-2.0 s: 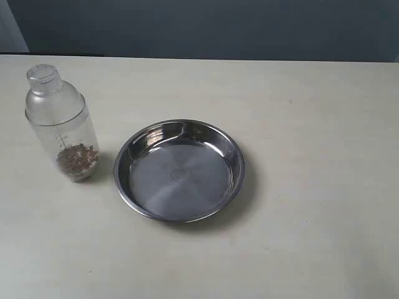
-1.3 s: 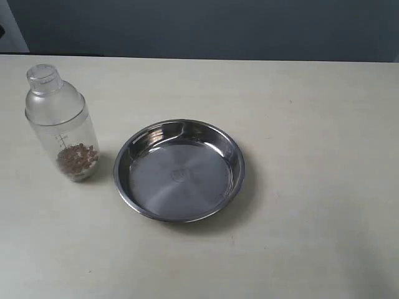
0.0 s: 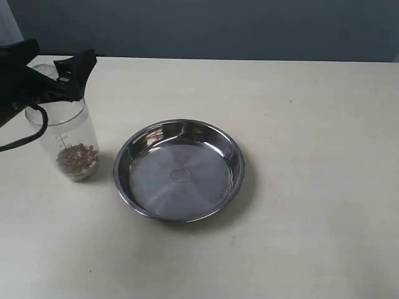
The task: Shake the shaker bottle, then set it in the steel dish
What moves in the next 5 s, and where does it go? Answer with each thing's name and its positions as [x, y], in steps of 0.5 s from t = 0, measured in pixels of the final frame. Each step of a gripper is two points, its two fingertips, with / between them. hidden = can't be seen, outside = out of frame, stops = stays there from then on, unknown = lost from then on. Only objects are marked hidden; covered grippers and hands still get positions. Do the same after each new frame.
clear shaker bottle with grains: [64, 125] [68, 121] [68, 120] [70, 121] [63, 119] [74, 65] [113, 63] [152, 97] [161, 109] [161, 113] [169, 108]
robot's left gripper: [28, 41]/[81, 47] [45, 94]/[92, 98] [50, 115]/[97, 119] [56, 114]/[96, 120] [52, 114]/[92, 119] [15, 39]/[62, 41] [80, 61]/[126, 62] [139, 97]/[183, 105] [147, 108]/[190, 120] [148, 107]/[191, 118] [163, 20]/[215, 34]

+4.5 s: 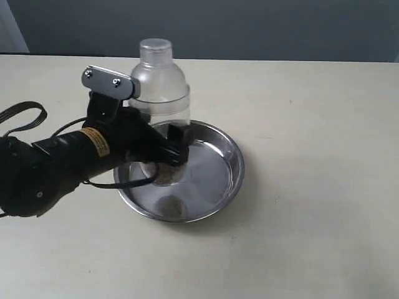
clear shaker bottle with grains: [161, 113] [169, 108] [177, 103] [185, 98] [177, 51] [176, 109] [179, 98] [179, 65] [181, 70] [185, 70] [189, 70]
robot's left gripper: [148, 107]/[191, 118] [163, 20]/[215, 34] [175, 97]/[218, 113] [169, 89]/[213, 107] [166, 55]/[213, 71] outside/[220, 0] [165, 90]/[208, 102] [158, 40]/[208, 56] [165, 49]/[212, 62] [173, 78]/[217, 98] [172, 74]/[216, 94]

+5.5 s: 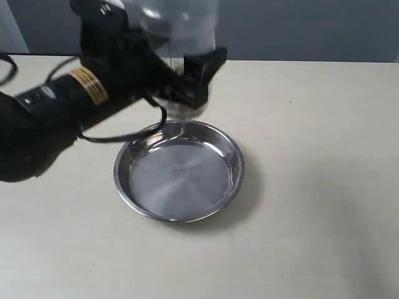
clear shaker bottle with grains: [181, 37] [181, 107] [179, 54] [181, 65] [185, 86] [191, 68] [192, 76] [188, 64] [185, 91] [181, 117] [177, 118]
robot's left gripper: [162, 20]/[213, 38] [167, 101]/[208, 116] [167, 67]/[212, 86] [160, 17]/[212, 35] [166, 15]/[217, 32] [178, 30]/[227, 47] [179, 53]/[225, 72] [176, 74]/[219, 93] [164, 101]/[205, 119] [165, 111]/[205, 130] [153, 6]/[207, 24]

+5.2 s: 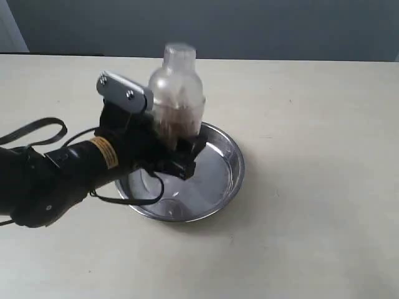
clear shaker bottle with grains: [175, 118] [177, 60] [177, 42] [187, 87] [191, 123] [187, 128] [188, 129] [183, 133] [182, 137] [182, 136] [178, 135]
robot's left gripper: [160, 101]/[201, 117] [163, 108]/[204, 126] [162, 105]/[203, 123] [174, 91]/[215, 112] [179, 114]/[217, 131] [168, 117]/[206, 130] [175, 120]/[213, 136] [166, 123]/[203, 139] [173, 129]/[209, 144] [168, 124]/[205, 142] [166, 113]/[210, 138]

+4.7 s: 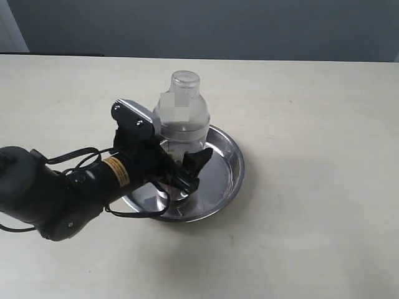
clear shaker bottle with grains: [180, 135] [176, 135] [172, 135] [164, 139] [160, 141] stops
robot's left gripper: [166, 122]/[203, 141] [168, 108]/[212, 134] [152, 94]/[199, 117] [143, 64]/[195, 88] [129, 36]/[176, 59] outside outside outside outside outside outside

